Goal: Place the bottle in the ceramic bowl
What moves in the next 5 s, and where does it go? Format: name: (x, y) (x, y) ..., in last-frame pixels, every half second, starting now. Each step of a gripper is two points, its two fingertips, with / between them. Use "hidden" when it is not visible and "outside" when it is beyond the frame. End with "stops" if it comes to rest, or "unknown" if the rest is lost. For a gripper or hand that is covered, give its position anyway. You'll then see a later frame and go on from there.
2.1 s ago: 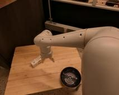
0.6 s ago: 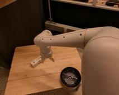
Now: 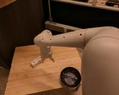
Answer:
small bottle with white label: (39, 60) (39, 60) (39, 60) (39, 60) (39, 60) (39, 60) (39, 60) (38, 61) (37, 62) stops
robot's right gripper: (42, 62)/(54, 61) (45, 58)/(56, 59) (50, 51)/(59, 54) (49, 46)/(57, 51) (45, 48)/(53, 53) (43, 50)/(51, 54) (43, 54)/(51, 58) (43, 55)/(50, 59) (43, 56)/(50, 60) (43, 56)/(50, 60) (44, 58)/(48, 60)

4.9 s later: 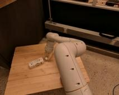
small bottle with white label: (37, 63) (37, 64) (38, 65) (40, 66) (46, 68) (51, 71) (58, 74) (63, 75) (65, 77) (67, 76) (66, 70)
robot's right gripper: (45, 58)/(48, 59) (44, 58)/(47, 60) (45, 58)/(47, 59) (48, 58)/(48, 58) (51, 57)/(52, 57) (55, 60)/(56, 61) (64, 64)/(65, 64) (70, 66)/(71, 66) (74, 69)/(75, 69) (77, 69)/(77, 69) (75, 62)/(75, 63)

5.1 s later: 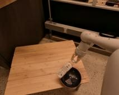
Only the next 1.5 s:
small bottle with white label: (66, 69) (68, 71) (69, 73) (68, 74)
robot's right gripper: (74, 61)/(75, 62) (76, 63)/(77, 63) (75, 63)/(80, 67) (71, 61)/(82, 69)

